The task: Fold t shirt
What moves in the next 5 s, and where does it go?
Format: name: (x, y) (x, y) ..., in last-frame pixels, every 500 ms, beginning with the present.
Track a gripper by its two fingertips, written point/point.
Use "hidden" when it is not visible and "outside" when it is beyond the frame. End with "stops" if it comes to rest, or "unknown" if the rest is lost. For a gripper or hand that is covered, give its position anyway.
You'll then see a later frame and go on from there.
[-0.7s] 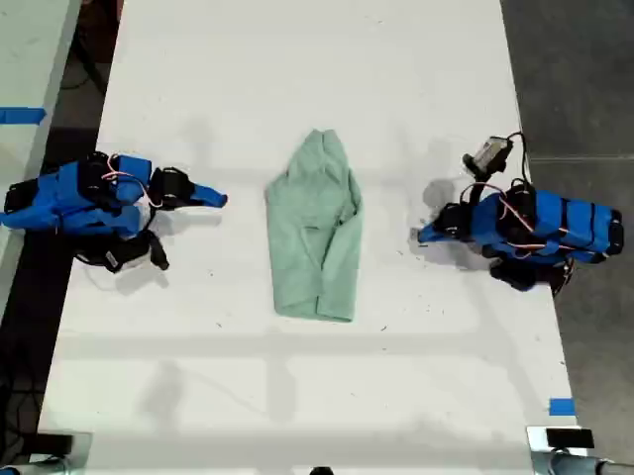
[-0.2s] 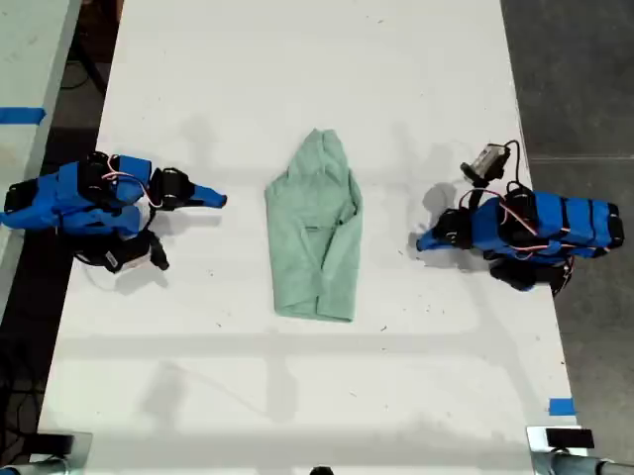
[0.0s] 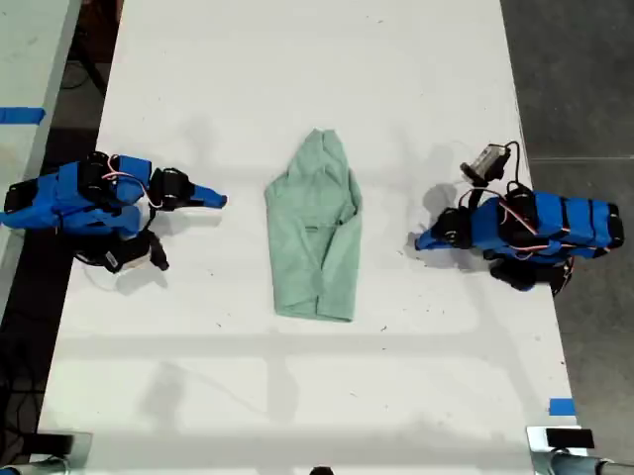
green hooded shirt: (315, 233) (315, 233) (318, 231) (318, 231) (321, 212) (321, 196) stops
robot's left gripper: (227, 205)/(227, 205) (248, 256)/(251, 256) (292, 305)/(312, 310) (302, 312)/(305, 312) (304, 294)/(305, 294) (293, 139)/(302, 134) (244, 169)/(244, 169) (223, 228)/(223, 228) (222, 224)/(222, 224) stops
robot's right gripper: (418, 244)/(418, 244) (409, 268)/(409, 268) (367, 292)/(387, 293) (356, 294)/(376, 295) (337, 289)/(340, 289) (371, 154)/(395, 166) (409, 176)/(410, 177) (412, 239)/(413, 240) (422, 239)/(422, 240) (417, 237)/(418, 238) (417, 238)/(417, 238)

